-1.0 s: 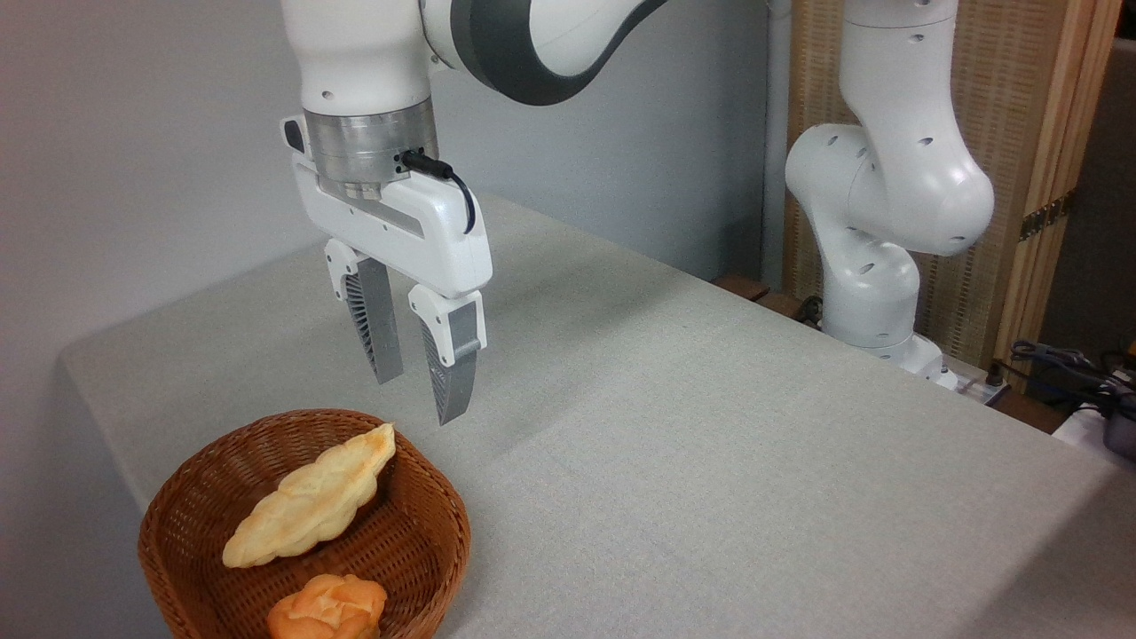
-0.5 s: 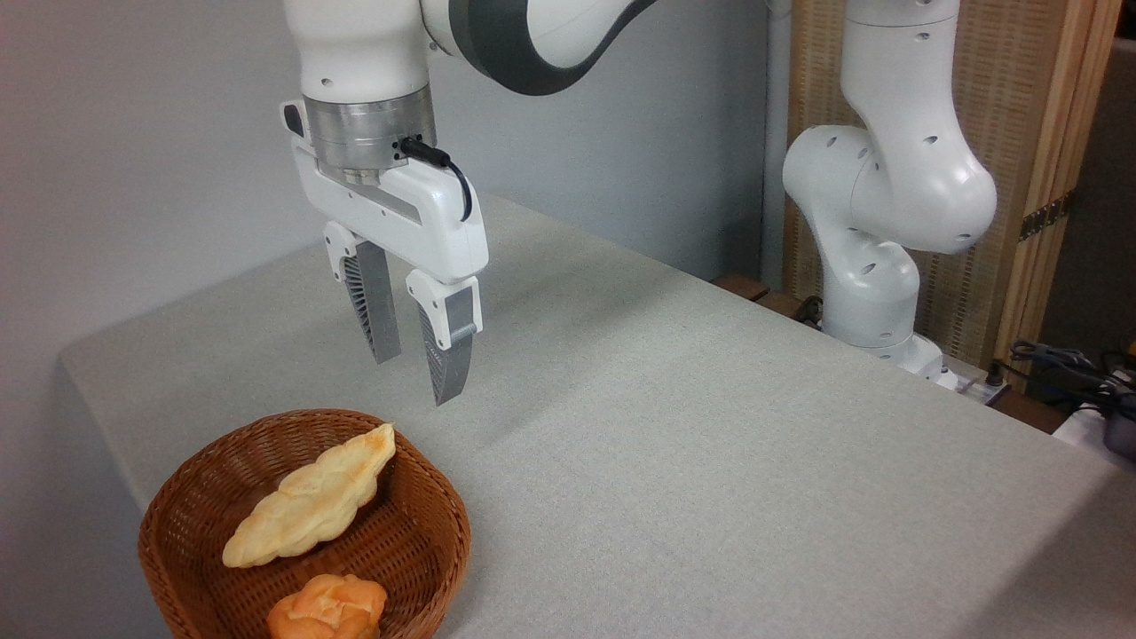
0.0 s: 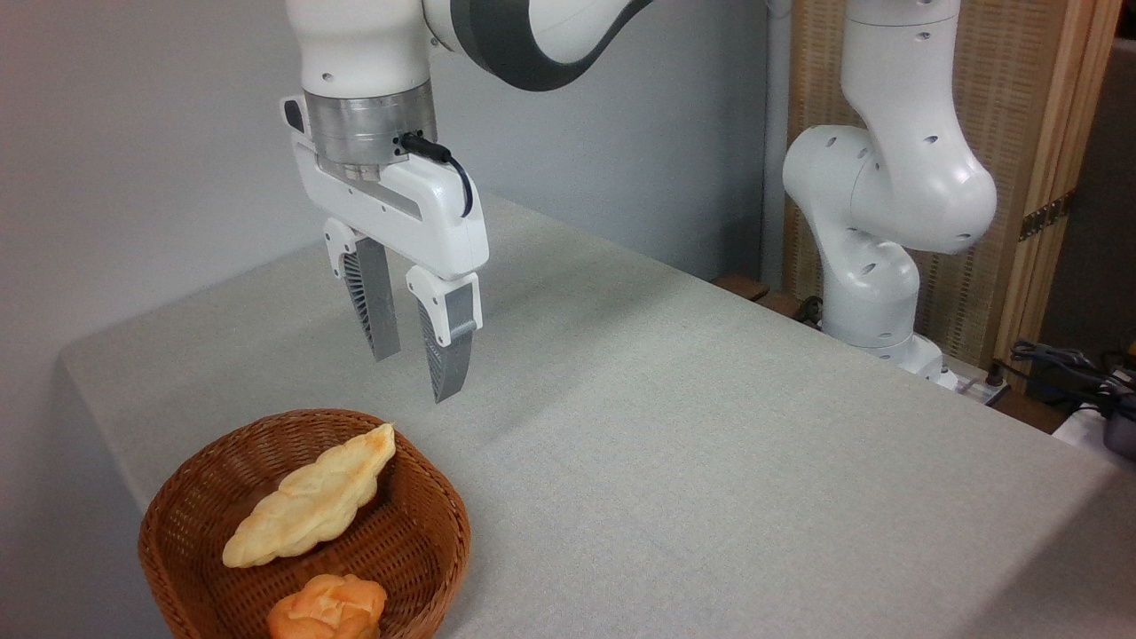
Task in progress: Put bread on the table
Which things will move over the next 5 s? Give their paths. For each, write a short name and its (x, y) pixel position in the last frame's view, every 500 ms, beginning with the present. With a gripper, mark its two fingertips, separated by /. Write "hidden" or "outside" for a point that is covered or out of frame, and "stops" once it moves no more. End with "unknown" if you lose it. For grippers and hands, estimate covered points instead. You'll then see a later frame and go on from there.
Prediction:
long pale braided bread: (312, 497) (312, 497) (310, 499) (300, 506) (301, 509) (302, 509) (310, 491) (337, 418) (391, 398) (445, 377) (477, 381)
robot gripper: (387, 355)/(447, 398) (324, 399)/(383, 446) (291, 450)/(345, 503) (292, 470)/(340, 522) (297, 478)/(345, 534) (299, 480)/(344, 533) (307, 465)/(338, 501) (331, 392)/(364, 428) (382, 374)/(418, 408) (432, 355)/(472, 389) (444, 346)/(489, 381)

